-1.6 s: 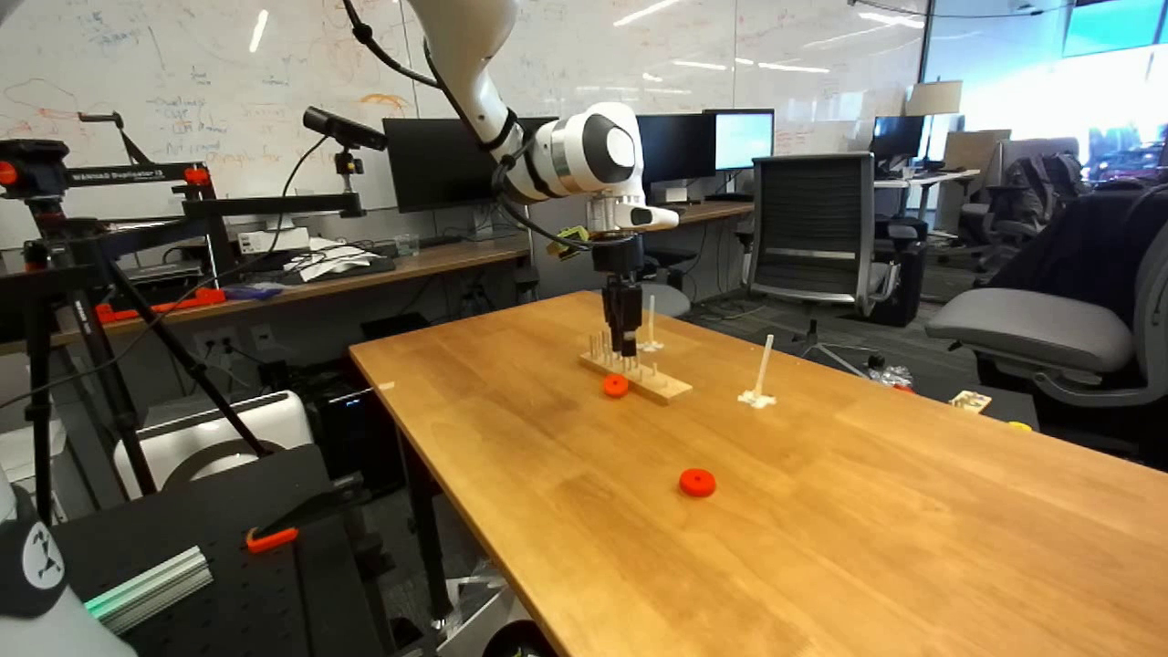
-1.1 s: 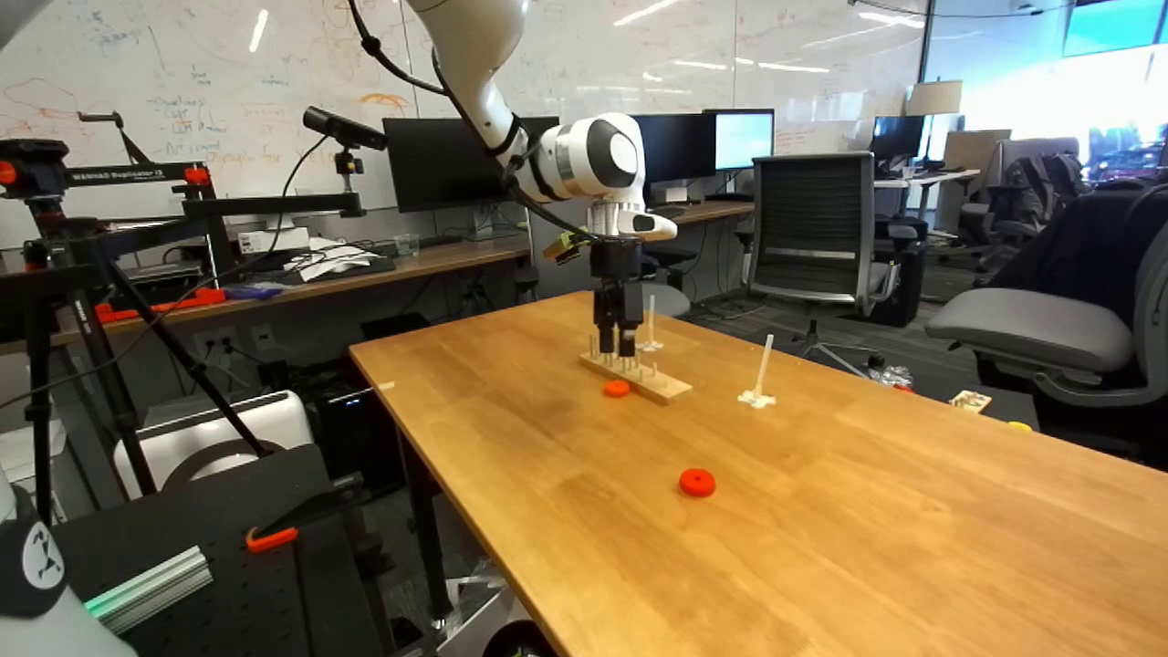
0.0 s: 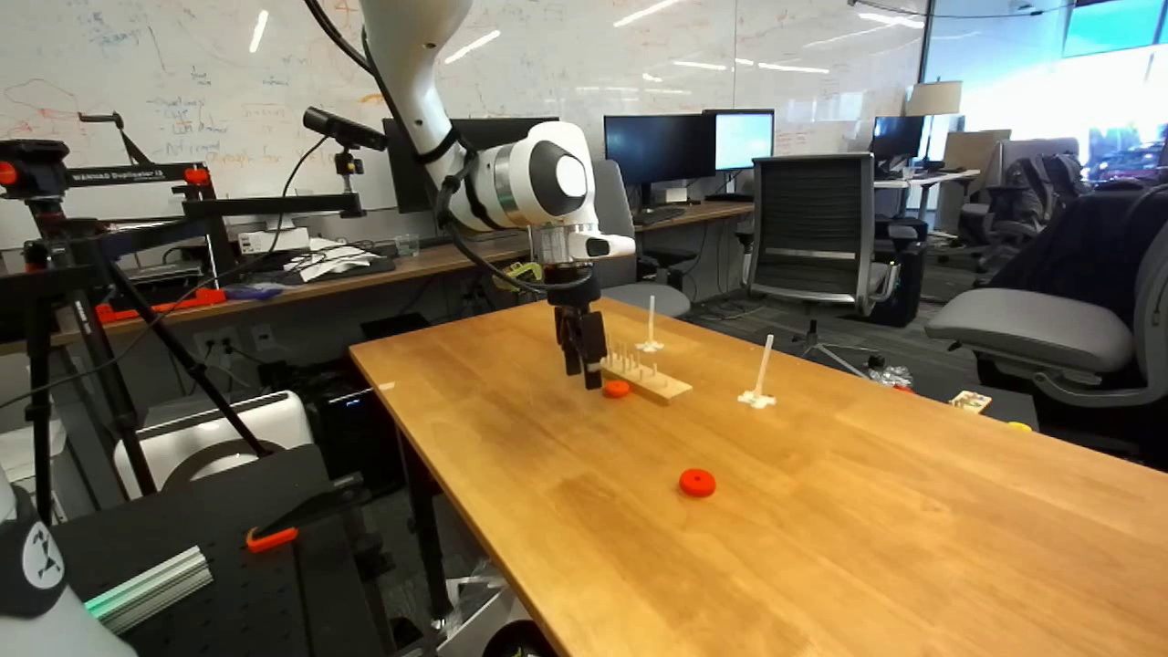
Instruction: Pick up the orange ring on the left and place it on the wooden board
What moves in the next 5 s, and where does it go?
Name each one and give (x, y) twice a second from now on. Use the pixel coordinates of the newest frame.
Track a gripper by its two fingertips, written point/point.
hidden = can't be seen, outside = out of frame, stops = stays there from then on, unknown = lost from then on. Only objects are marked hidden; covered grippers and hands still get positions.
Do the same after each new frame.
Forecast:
gripper: (594, 387)/(574, 375) (611, 388)/(589, 376) (611, 388)/(590, 376) (640, 362)/(623, 348) (619, 375)/(610, 356) (630, 373)/(607, 358) (633, 372)/(600, 360) (638, 375)/(605, 364) (637, 384)/(609, 370) (643, 390)/(618, 373) (632, 393)/(609, 374)

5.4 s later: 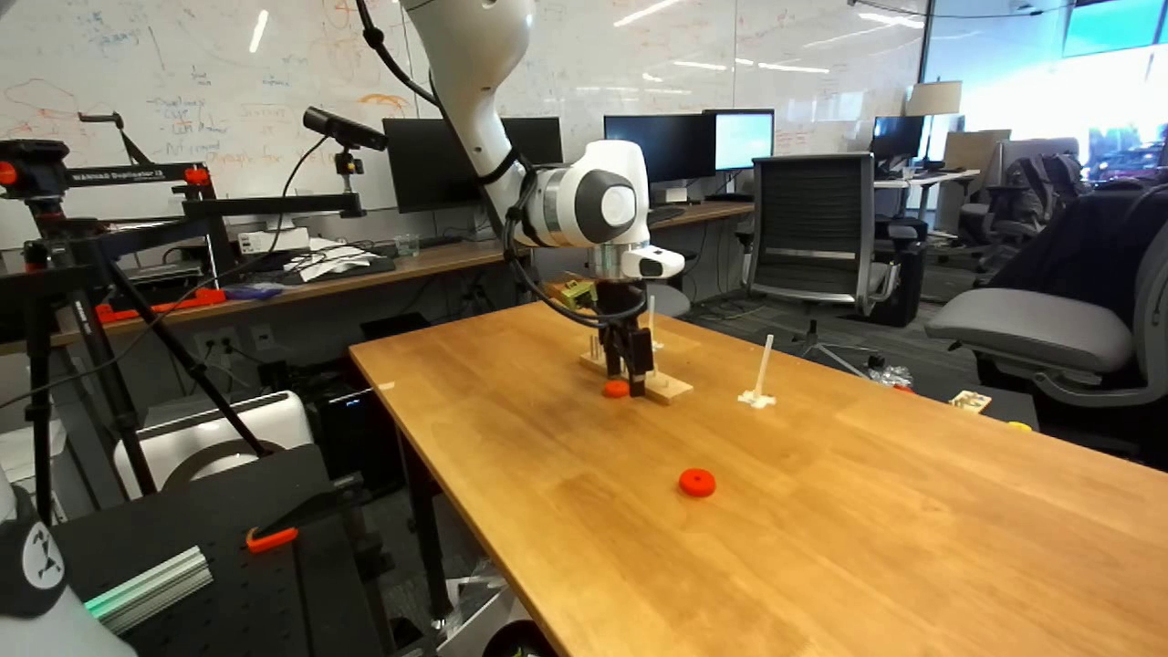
orange ring: (617, 389) (615, 389) (611, 389) (612, 389) (613, 389) (612, 389) (611, 389) (612, 389) (619, 389) (632, 372) (644, 355)
gripper: (637, 395)/(615, 375) (630, 399)/(610, 379) (624, 400)/(604, 379) (634, 388)/(613, 368) (642, 383)/(621, 364) (631, 387)/(610, 368) (626, 397)/(605, 378) (622, 399)/(609, 386) (627, 396)/(618, 387) (644, 380)/(635, 371) (654, 359)/(644, 351)

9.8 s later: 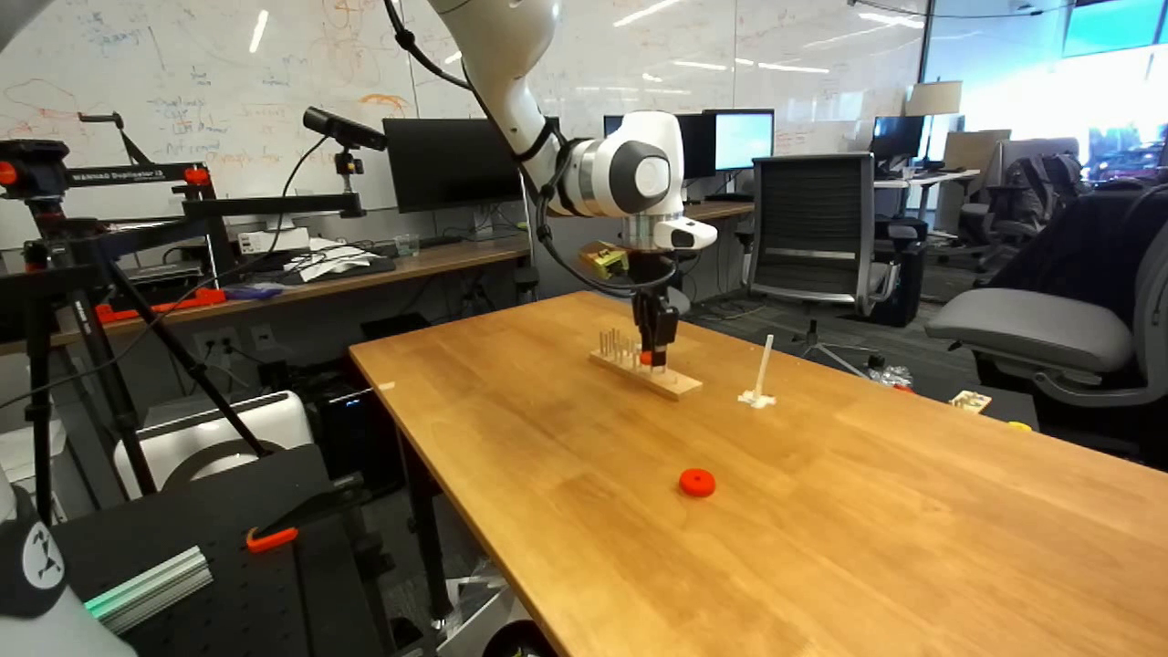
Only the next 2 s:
gripper: (659, 365)/(650, 356) (661, 370)/(652, 361) (662, 383)/(653, 373) (672, 353)/(652, 335) (677, 247)/(643, 245)

